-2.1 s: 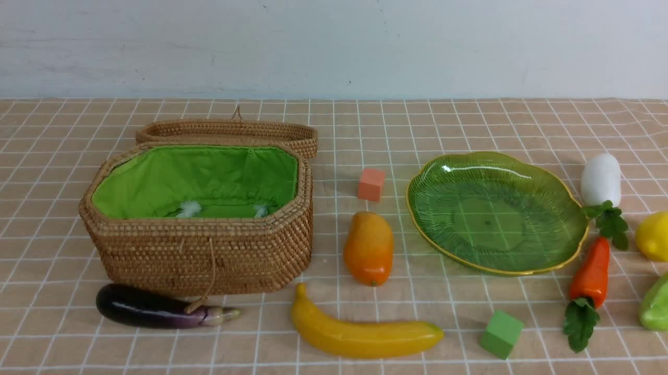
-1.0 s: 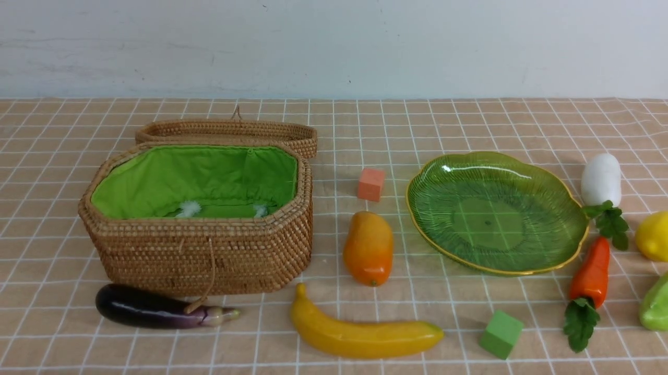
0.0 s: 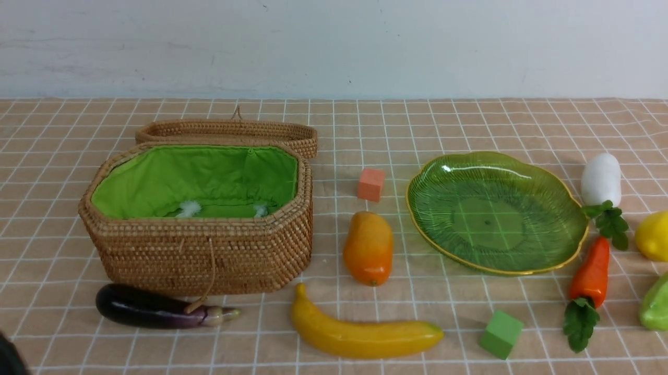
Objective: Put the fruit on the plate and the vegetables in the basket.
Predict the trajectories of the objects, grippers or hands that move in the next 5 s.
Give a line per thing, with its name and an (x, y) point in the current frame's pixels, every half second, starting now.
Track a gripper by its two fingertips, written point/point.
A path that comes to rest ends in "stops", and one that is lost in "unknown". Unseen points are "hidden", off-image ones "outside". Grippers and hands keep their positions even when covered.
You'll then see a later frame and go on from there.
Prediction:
purple eggplant: (162, 308) (162, 308) (162, 308) (162, 308) (161, 309) (160, 316) (161, 337) (144, 290) (122, 224) (142, 175) (191, 159)
robot's left gripper: (1, 354)/(1, 354) outside (160, 361)/(160, 361) (168, 315)/(171, 335) (180, 304)/(173, 353) (180, 311)/(170, 357) (182, 321)/(173, 368) (184, 342)/outside (147, 325)/(143, 353) (177, 119)/(185, 149) (227, 148)/(236, 186)

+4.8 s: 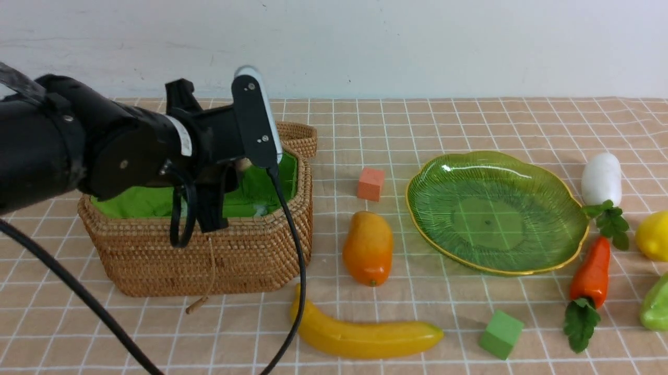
yellow banana: (360, 332) (360, 332) (360, 332) (360, 332) (369, 325) (414, 290) (459, 254) (495, 226) stops
orange mango: (368, 249) (368, 249) (368, 249) hidden hidden hidden hidden (368, 249) (368, 249) (420, 209) (482, 181)
robot's left gripper: (230, 150)/(236, 174) (194, 133)/(236, 174) (366, 348)/(370, 355) (381, 316)/(387, 361) (405, 316)/(414, 347) (524, 206)/(533, 233) (509, 198)/(531, 249) (423, 236)/(454, 256) (364, 225)/(402, 260) (348, 242)/(384, 265) (481, 154)/(519, 178)

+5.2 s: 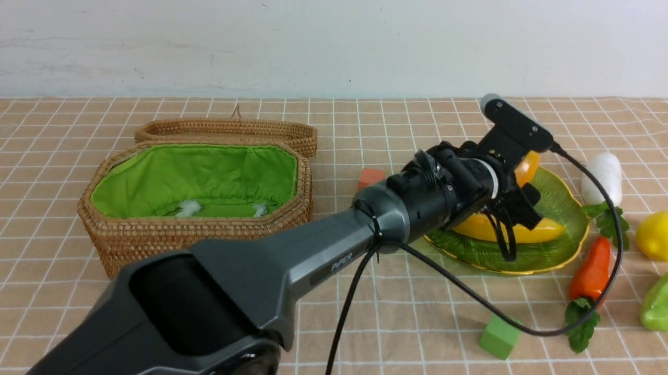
orange mango: (514, 177) (521, 203) (527, 202) stops
green gourd: (658, 305) (658, 305) (658, 305) (658, 305) (658, 305) (658, 305) (660, 300) (400, 130) (303, 123) (264, 167) (224, 210)
robot's left gripper: (489, 168)/(525, 195) (480, 153)/(520, 178) (445, 85)/(445, 85) (245, 231)/(245, 231) (160, 368)/(160, 368) (158, 365)/(158, 365) (158, 358)/(158, 358) (78, 283)/(78, 283) (40, 250)/(40, 250) (76, 203)/(76, 203) (86, 192)/(86, 192)
robot's right gripper: outside outside outside (587, 283)/(599, 274) (645, 235)/(656, 235) outside (650, 313)/outside (406, 139)/(439, 131) (187, 167)/(214, 132) (424, 99)/(445, 89) (602, 265)/(630, 269)

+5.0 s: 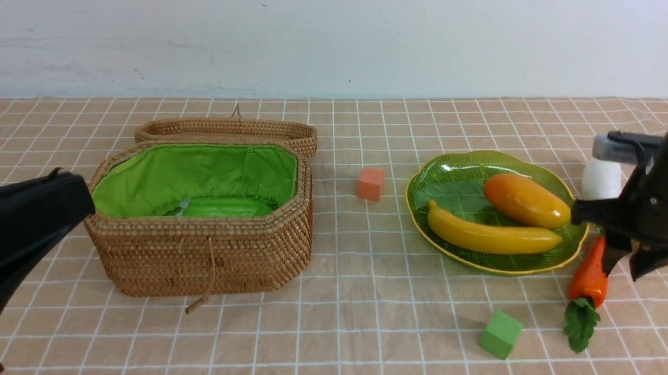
orange carrot with leaves: (589, 289) (595, 293) (626, 318) (423, 105) (196, 138) (218, 204) stops
yellow lemon: (655, 236) hidden hidden (655, 236) hidden (655, 236) (655, 236) (658, 233) (663, 227) (498, 147) (458, 180)
robot's left gripper: (86, 192)/(86, 192) (87, 195)/(88, 196) (85, 221)/(86, 221) (87, 281)/(88, 281) (86, 283)/(87, 284) (107, 242)/(108, 243) (113, 226)/(114, 227) (114, 232)/(114, 233) (114, 233)/(115, 234) (120, 235)/(121, 235) (122, 237)/(123, 237)
robot's right gripper: (602, 265)/(630, 269) (571, 284)/(614, 295) (594, 316)/(631, 321) (395, 124)/(423, 111) (194, 162)/(213, 130) (388, 82)/(413, 58) outside (642, 216)/outside (640, 221)/outside (467, 137)/(506, 138) (439, 158)/(481, 151)

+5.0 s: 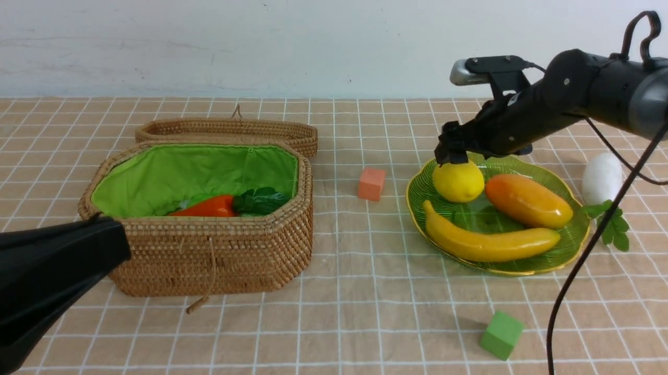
white radish with leaves: (603, 195) (603, 195) (608, 197) (520, 196) (368, 194) (215, 192) (168, 197) (186, 206) stops
robot's left gripper: (122, 237)/(123, 237) (122, 226)/(123, 226) (122, 226)/(123, 226) (119, 263)/(120, 264) (90, 287)/(91, 288) (87, 284)/(88, 284) (67, 264)/(68, 265) (52, 349)/(53, 350) outside stops
robot's right gripper: (439, 158)/(481, 151) (620, 142)/(664, 150) (585, 176)/(628, 191) (580, 165)/(618, 174) (263, 82)/(289, 61) (150, 157)/(188, 114) (284, 127)/(300, 120) (536, 216)/(538, 215) outside outside outside

